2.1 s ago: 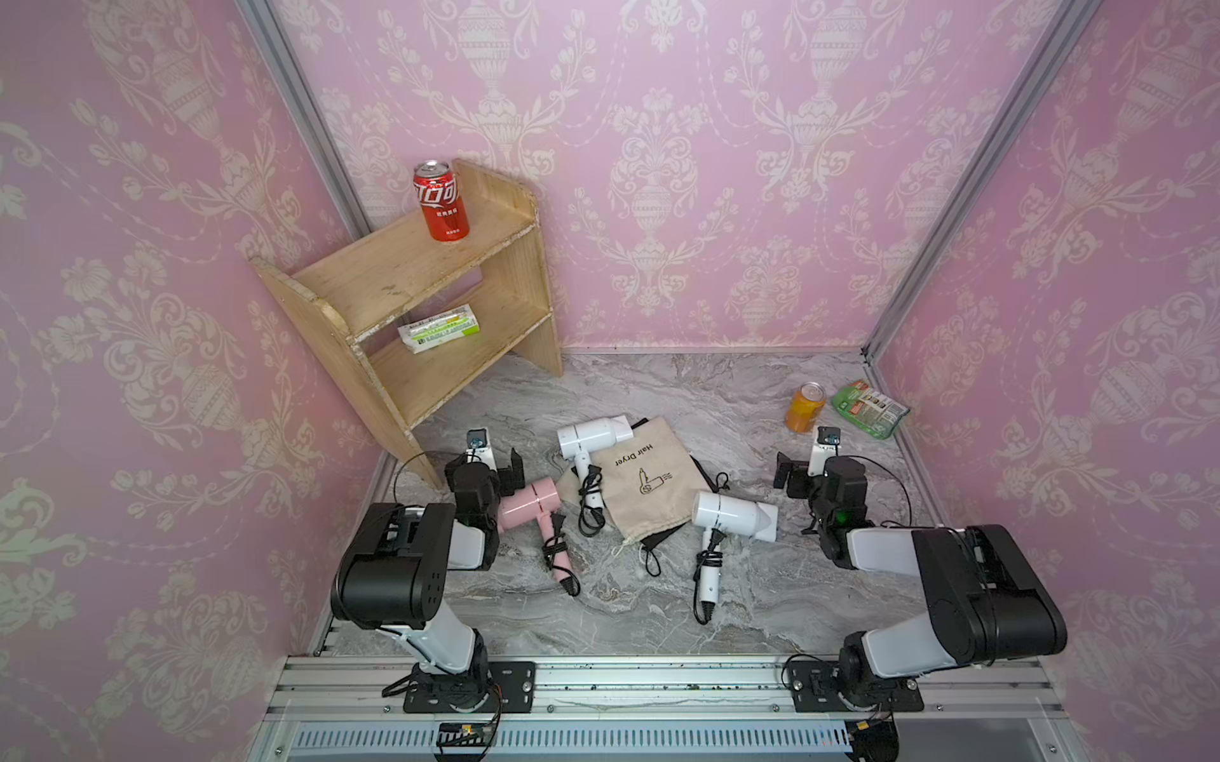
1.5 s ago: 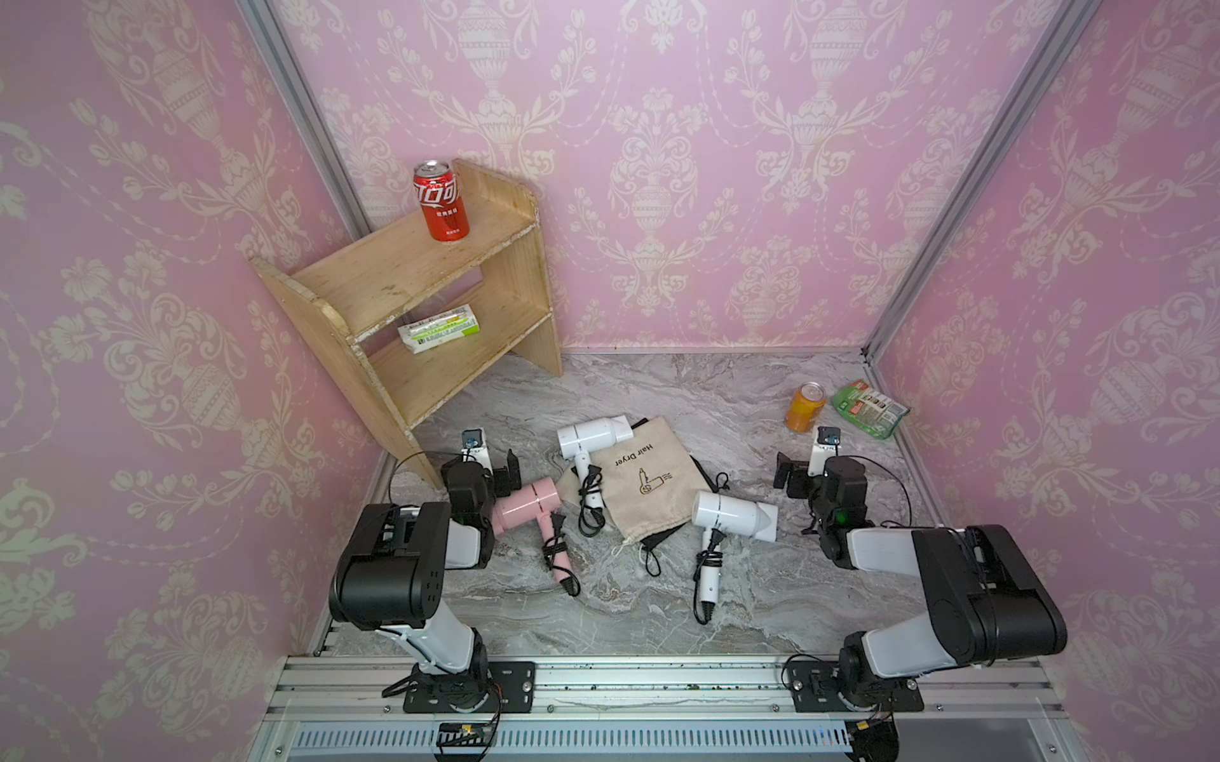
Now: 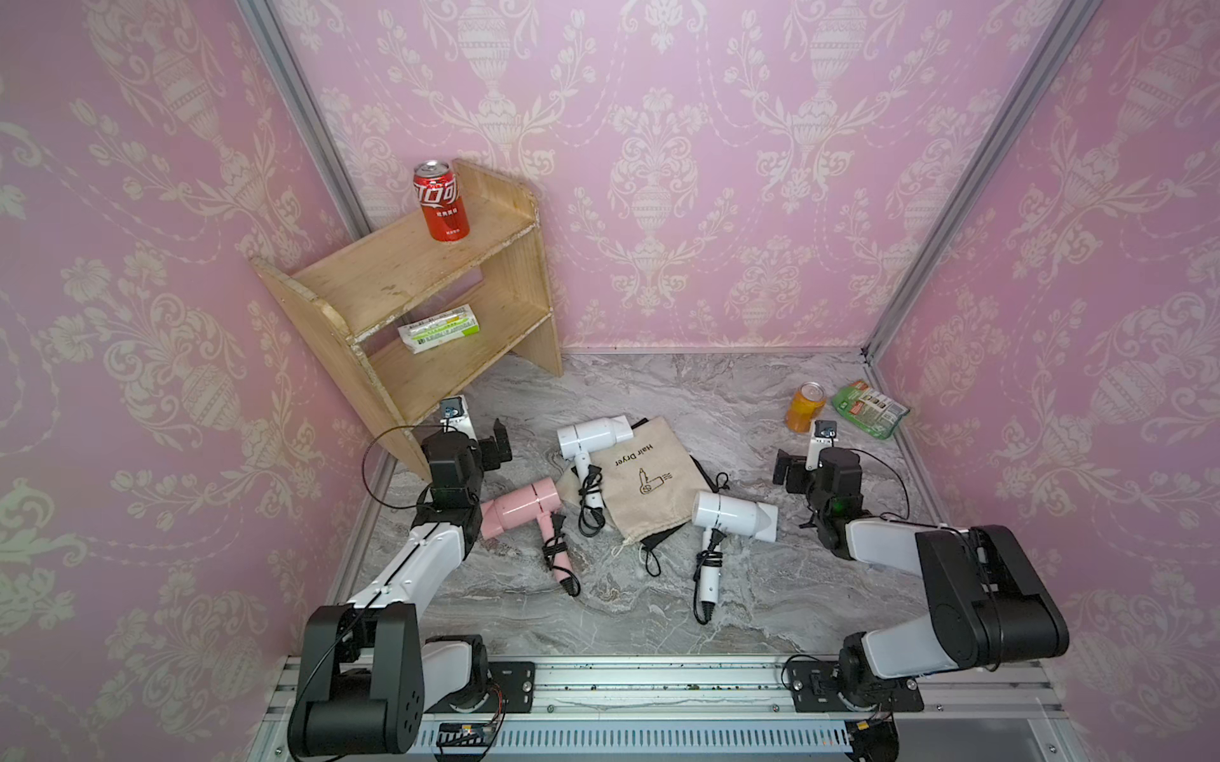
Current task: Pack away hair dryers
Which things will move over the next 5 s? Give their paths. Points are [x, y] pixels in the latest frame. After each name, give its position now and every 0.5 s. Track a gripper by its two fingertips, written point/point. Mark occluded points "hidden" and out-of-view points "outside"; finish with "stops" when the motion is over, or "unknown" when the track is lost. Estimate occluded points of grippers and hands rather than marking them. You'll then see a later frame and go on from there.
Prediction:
pink hair dryer: [534, 522] [534, 522] [534, 522] [534, 522] [533, 522] [533, 522] [540, 522] [547, 522] [568, 483] [581, 470] [588, 457]
robot's left gripper: [448, 430]/[499, 422] [458, 412]/[509, 403] [481, 457]/[531, 445] [472, 486]/[522, 472] [472, 488]/[518, 469] [471, 485]/[516, 464] [471, 484]/[516, 462] [477, 461]/[520, 440] [504, 445]/[541, 426] [561, 420]/[587, 413] [581, 410]/[596, 406]
robot's right gripper: [779, 450]/[827, 453] [788, 395]/[840, 405] [733, 468]/[786, 472] [595, 540]/[643, 518] [544, 564]/[586, 540] [543, 567]/[572, 547] [548, 563]/[566, 548] [579, 547]/[595, 529] [604, 512]/[619, 493] [620, 494]/[634, 472] [631, 478]/[645, 457]

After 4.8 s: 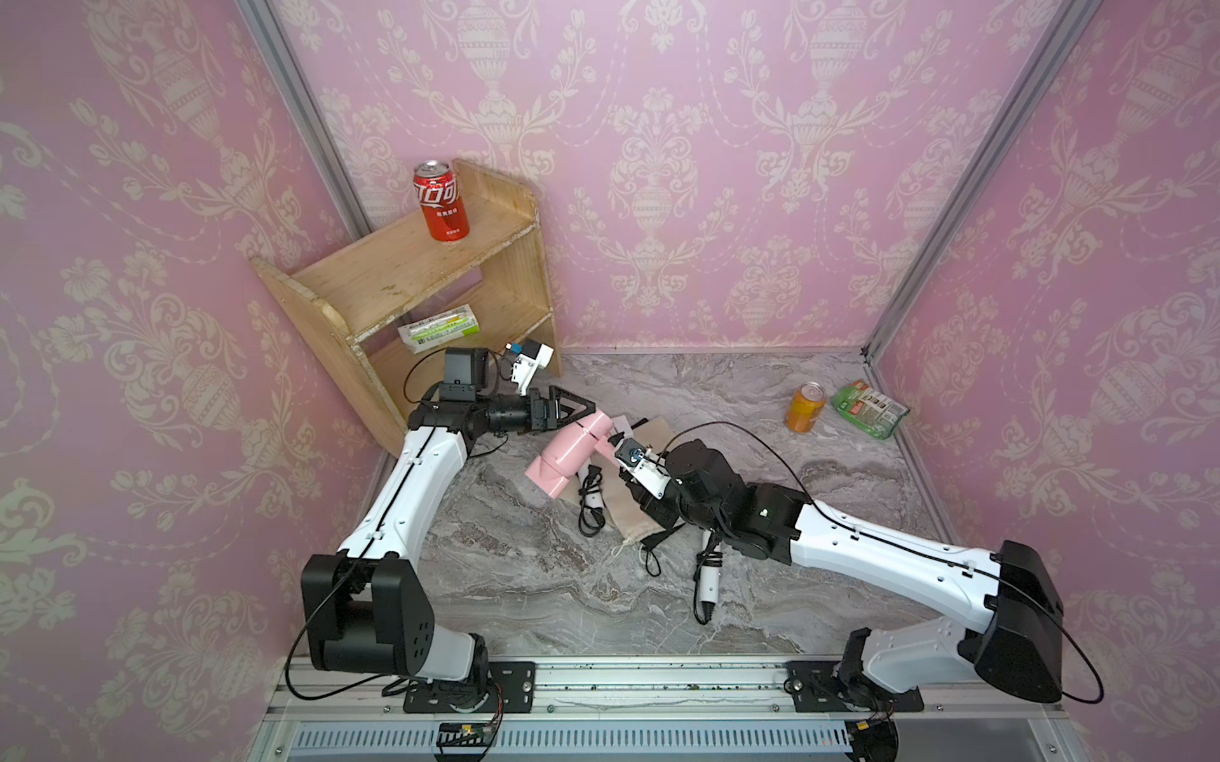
pink hair dryer: [589, 461] [587, 450] [587, 439] [593, 423] [590, 410] [589, 408] [594, 421] [595, 429] [590, 426] stops
robot's left gripper: [577, 413]/[594, 408] [583, 407]/[599, 406] [590, 412]/[603, 411] [592, 392]/[602, 390] [572, 366]/[589, 361] [573, 374]/[593, 368] [582, 392]/[604, 388] [580, 401]/[604, 396] [580, 395]/[603, 390] stops
robot's right gripper: [628, 482]/[642, 461] [630, 473]/[644, 452] [628, 463]/[642, 441] [631, 440]/[646, 419] [610, 407]/[631, 394] [598, 412]/[622, 408] [603, 421]/[647, 413] [655, 426]/[700, 420] [634, 449]/[676, 446] [622, 451]/[664, 448] [618, 452]/[660, 449]

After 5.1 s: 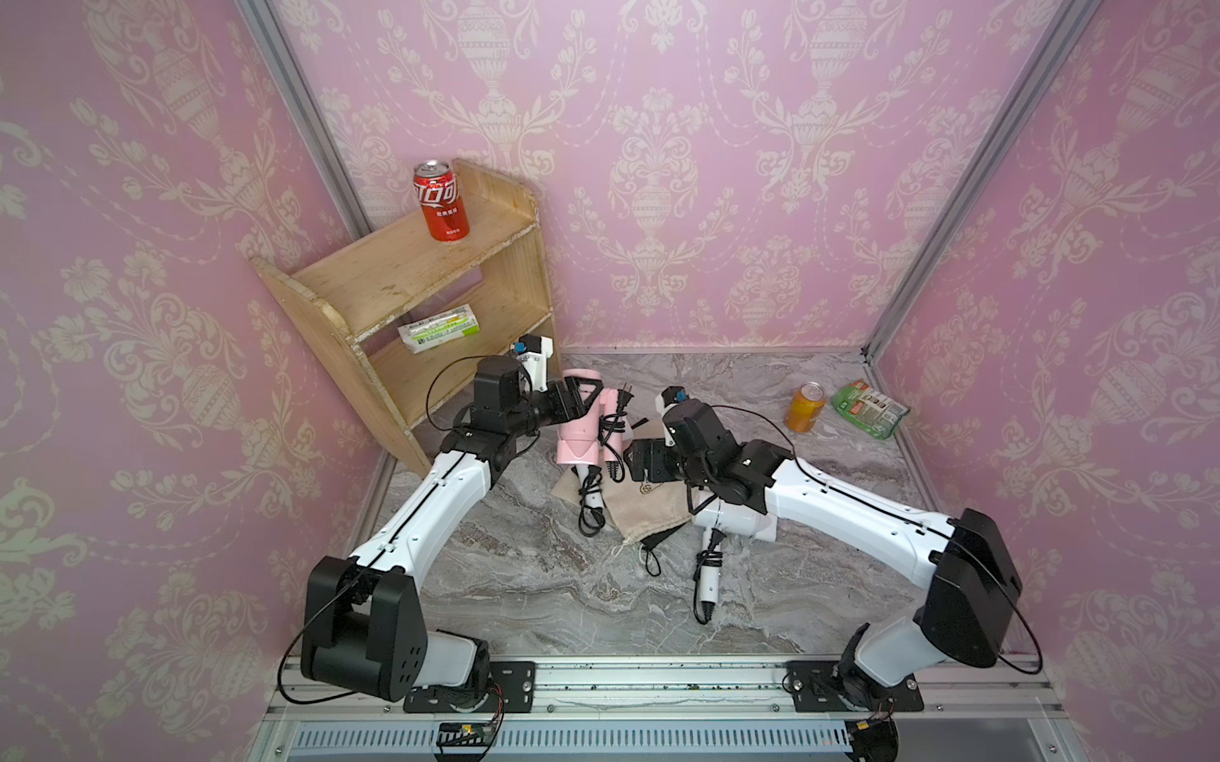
pink hair dryer: [591, 419] [599, 410] [600, 402] [602, 396] [621, 401] [722, 427] [784, 449] [775, 463] stops
robot's left gripper: [578, 391]/[601, 385] [586, 381]/[605, 373] [588, 375]/[606, 365] [589, 369]/[605, 359] [578, 371]/[603, 358] [555, 427]/[593, 421] [611, 482]/[639, 498] [634, 510]/[656, 528] [644, 513]/[657, 524] [657, 504]/[658, 505] [652, 442]/[653, 442]
robot's right gripper: [625, 453]/[666, 450] [612, 432]/[645, 425] [610, 401]/[635, 401] [609, 389]/[621, 391] [615, 390]/[628, 392] [730, 405]/[749, 411] [792, 438]/[813, 448] [785, 450]/[806, 461] stops

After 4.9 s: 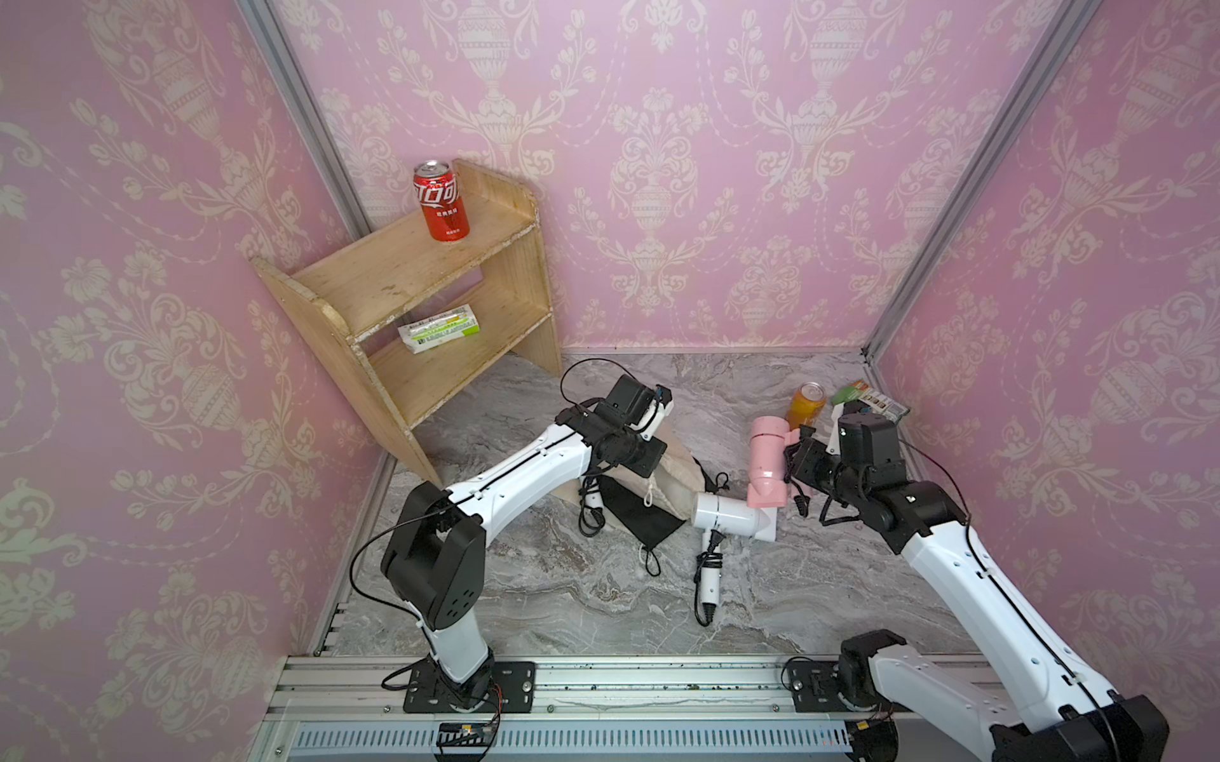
pink hair dryer: [776, 463] [778, 465] [778, 465] [755, 482] [728, 503] [722, 509] [719, 491] [724, 478] stops
beige drawstring bag: [658, 471] [671, 436] [682, 398] [656, 453] [660, 450] [663, 448] [665, 446] [669, 443] stops
robot's left gripper: [652, 454]/[653, 455] [660, 405]/[660, 406] [666, 360]/[667, 361] [654, 420]/[655, 420] [663, 419]/[664, 420] [668, 419]/[669, 419] [674, 423]/[675, 423] [679, 416]/[680, 416] [678, 421]/[678, 421] [681, 419]/[681, 419] [689, 407]/[690, 407]
robot's right gripper: [786, 449]/[807, 459] [786, 450]/[807, 458] [785, 450]/[806, 458] [758, 465]/[779, 470] [728, 485]/[748, 486] [716, 491]/[736, 488] [709, 472]/[729, 466] [713, 460]/[733, 452] stops

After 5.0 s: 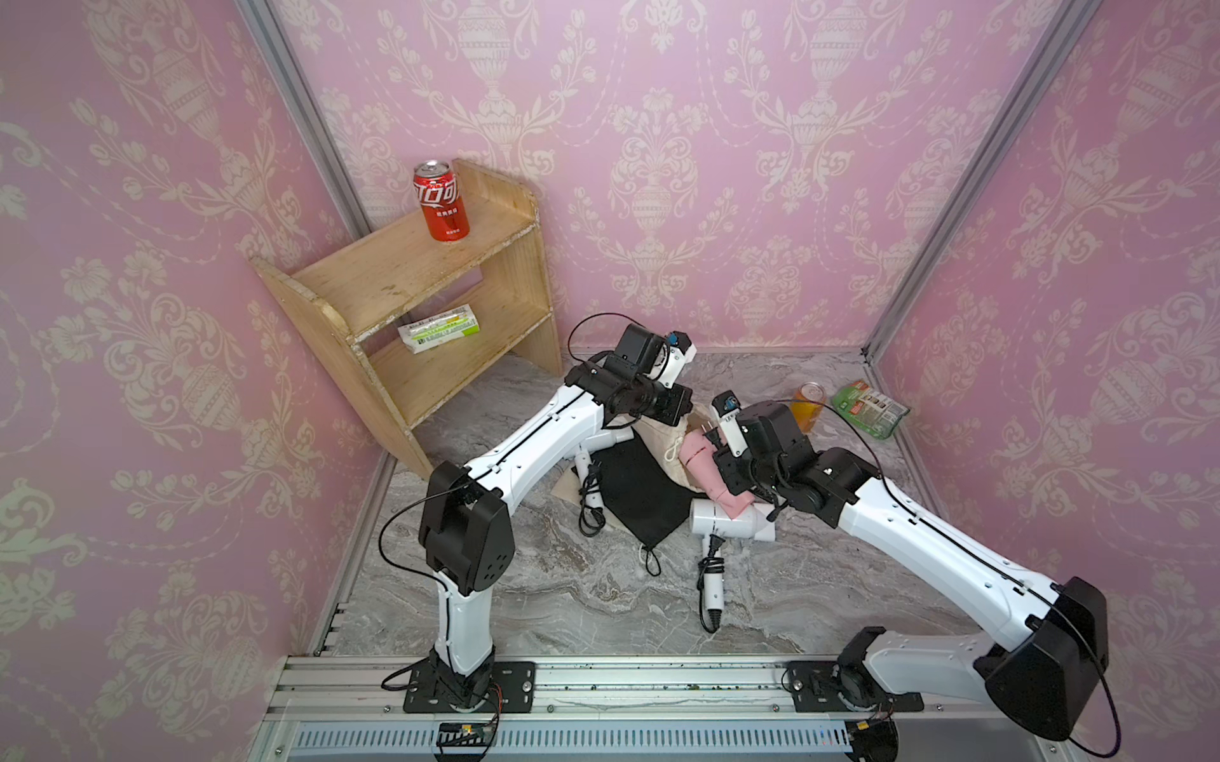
pink hair dryer: [726, 471] [722, 480] [719, 486] [721, 474] [716, 459] [711, 442] [708, 435] [710, 431] [696, 449] [677, 471] [665, 478]
beige drawstring bag: [671, 438] [673, 440] [679, 444] [679, 440] [680, 433] [688, 422] [695, 416] [700, 414] [688, 438] [672, 468] [660, 478]
robot's left gripper: [689, 407]/[690, 407] [694, 408]/[695, 408] [702, 414]/[703, 414] [701, 414]/[701, 415] [701, 422]/[702, 423] [693, 432]/[694, 433] [689, 440]/[690, 440] [691, 446]/[692, 447] [697, 448]/[697, 449] [697, 445]/[698, 446] [683, 434]/[684, 435]
robot's right gripper: [714, 456]/[734, 445] [707, 465]/[726, 453] [702, 467]/[721, 456] [706, 456]/[726, 450] [712, 440]/[731, 439] [713, 421]/[731, 425] [718, 415]/[734, 423] [724, 410]/[739, 421] [710, 411]/[727, 421] [697, 417]/[716, 428] [694, 423]/[723, 440]

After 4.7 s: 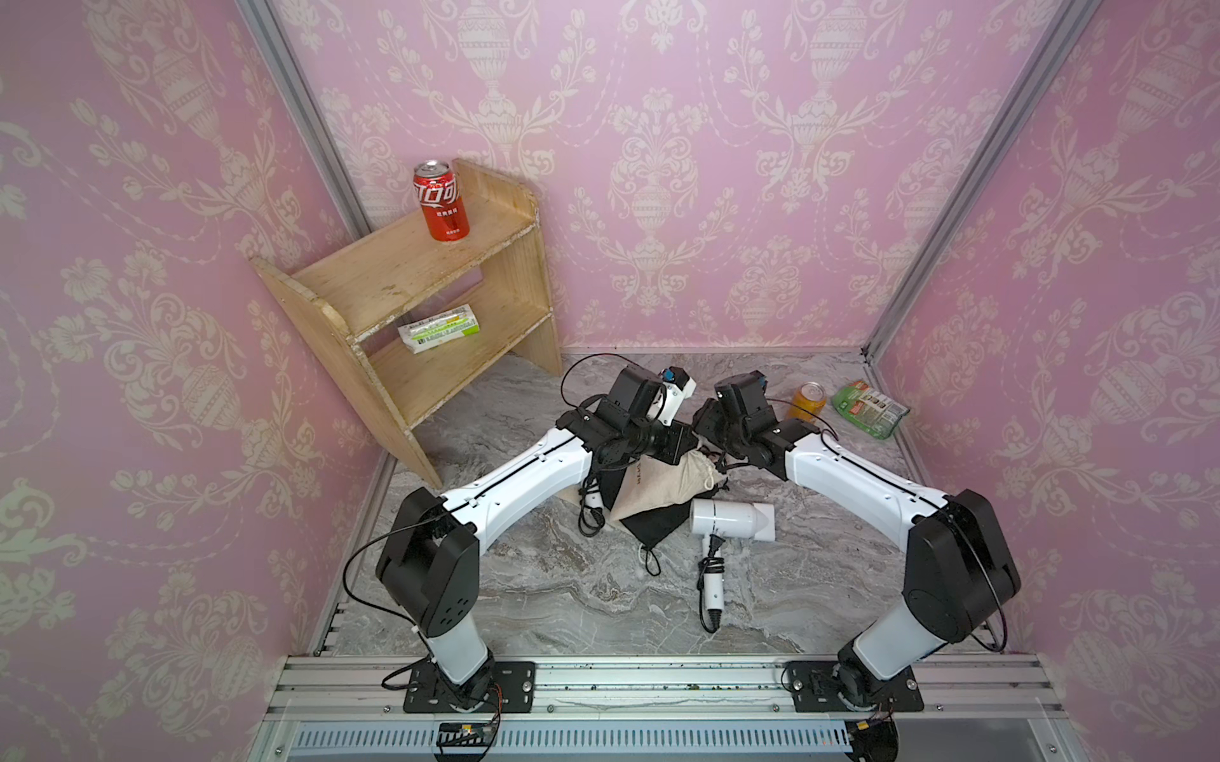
pink hair dryer: [669, 480] [662, 477] [655, 475] [653, 468] [667, 447] [681, 426] [685, 410] [683, 422] [690, 453] [692, 472] [692, 474]
beige drawstring bag: [665, 480] [657, 477] [649, 473] [646, 466] [663, 443] [680, 420] [685, 402] [679, 413] [686, 445] [692, 469] [692, 471]
robot's left gripper: [695, 442]/[696, 442] [677, 433]/[677, 434] [671, 433]/[672, 434] [670, 434]/[671, 434] [649, 414]/[649, 414] [651, 380]/[652, 380] [660, 348]/[660, 348] [667, 363]/[667, 363] [657, 422]/[657, 422] [644, 444]/[669, 448] [618, 458]/[648, 449]
robot's right gripper: [695, 414]/[720, 430] [699, 425]/[729, 441] [720, 442]/[751, 454] [698, 458]/[716, 463] [712, 430]/[713, 430] [733, 403]/[735, 403] [732, 380]/[733, 380] [717, 418]/[718, 418] [720, 467]/[721, 467] [719, 491]/[760, 495] [728, 470]/[769, 481]

